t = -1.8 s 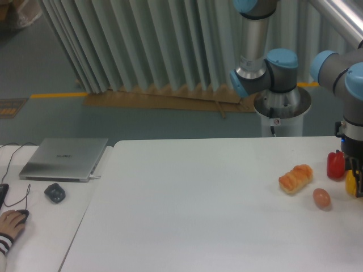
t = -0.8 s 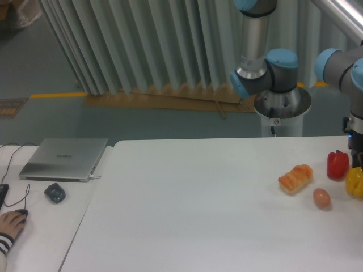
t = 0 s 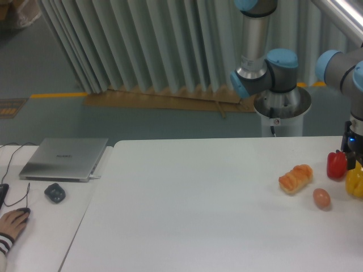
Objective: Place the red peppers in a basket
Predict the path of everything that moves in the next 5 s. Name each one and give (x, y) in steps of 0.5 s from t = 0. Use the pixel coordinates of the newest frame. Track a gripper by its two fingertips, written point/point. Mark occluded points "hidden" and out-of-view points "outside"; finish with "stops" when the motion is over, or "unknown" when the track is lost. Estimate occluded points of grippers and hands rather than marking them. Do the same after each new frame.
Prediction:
gripper: outside/(352, 171) outside/(350, 172) outside/(350, 173) outside/(341, 167) (350, 164)/(328, 143) (346, 161)/(328, 139) (352, 161)/(332, 139) (352, 161)/(331, 140) (353, 163)/(335, 140) (352, 170)/(334, 147) (349, 172)/(332, 149)

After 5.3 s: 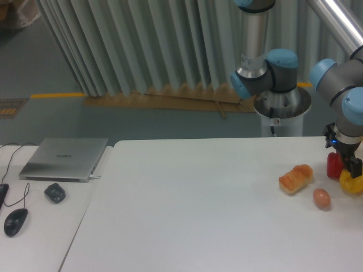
red bell pepper: (337, 165) (337, 165) (337, 165) (337, 165) (337, 165) (337, 165) (337, 165) (337, 165) (337, 165) (340, 168) (343, 171)
yellow bell pepper: (353, 181) (353, 181) (354, 181) (354, 181) (354, 181) (354, 183) (355, 185) (356, 187) stops
gripper: (344, 171)/(328, 148) (351, 169)/(334, 146) (348, 162)/(331, 139) (339, 159)/(324, 135) (342, 160)/(327, 136) (347, 168)/(332, 144) (349, 172)/(334, 148) (348, 175)/(333, 151) (347, 176)/(332, 152) (347, 176)/(334, 155) (348, 176)/(336, 159)

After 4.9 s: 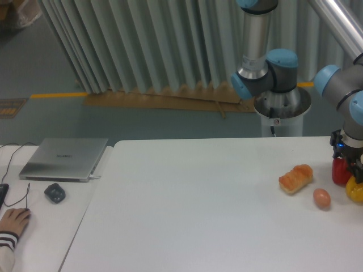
gripper: (348, 176)/(336, 158) (349, 176)/(337, 158) (347, 170)/(335, 153) (346, 169)/(335, 153) (348, 174)/(332, 150) (345, 176)/(329, 153) (349, 175)/(335, 152) (350, 175)/(335, 151) (347, 174)/(334, 155) (347, 172)/(338, 159) (345, 170)/(338, 160)

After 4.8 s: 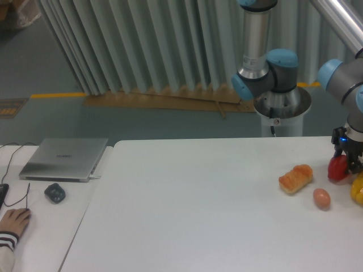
red bell pepper: (339, 168) (335, 164) (332, 161) (331, 160) (341, 152) (356, 146) hidden hidden hidden hidden hidden
gripper: (346, 171)/(338, 159) (344, 170)/(337, 160) (338, 161)/(332, 152) (335, 158)/(332, 155) (344, 152)/(341, 148) outside/(362, 137) outside outside outside outside outside

